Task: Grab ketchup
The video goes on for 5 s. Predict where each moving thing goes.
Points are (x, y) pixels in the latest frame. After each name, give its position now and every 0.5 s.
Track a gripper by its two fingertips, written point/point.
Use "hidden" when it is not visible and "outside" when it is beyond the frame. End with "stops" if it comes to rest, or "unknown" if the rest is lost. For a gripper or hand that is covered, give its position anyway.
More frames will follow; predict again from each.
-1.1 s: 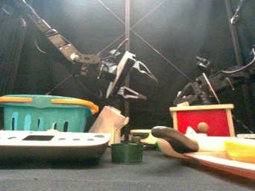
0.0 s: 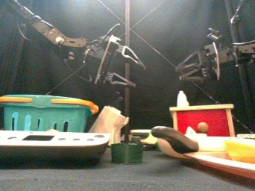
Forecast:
teal basket with orange handles: (46, 119) (46, 119) (46, 119) (46, 119) (46, 119) (46, 119) (45, 119) (44, 120) (43, 119) (41, 119) (41, 119)
left gripper: (145, 69)/(135, 85) (111, 80)/(103, 89) (77, 91)/(71, 93) (61, 100)/(55, 99) (58, 113)/(52, 111) (57, 124)/(49, 121) (56, 127)/(46, 125) (56, 131)/(43, 129) (54, 133)/(40, 131) (51, 134)/(36, 132) (51, 137)/(36, 135)
right gripper: (176, 69)/(180, 78) (174, 68)/(176, 77) (171, 66)/(173, 75) (167, 66)/(168, 76) (163, 70)/(164, 79) (159, 74)/(161, 82) (159, 75)/(160, 83) (158, 76)/(160, 84) (157, 78)/(159, 86) stops

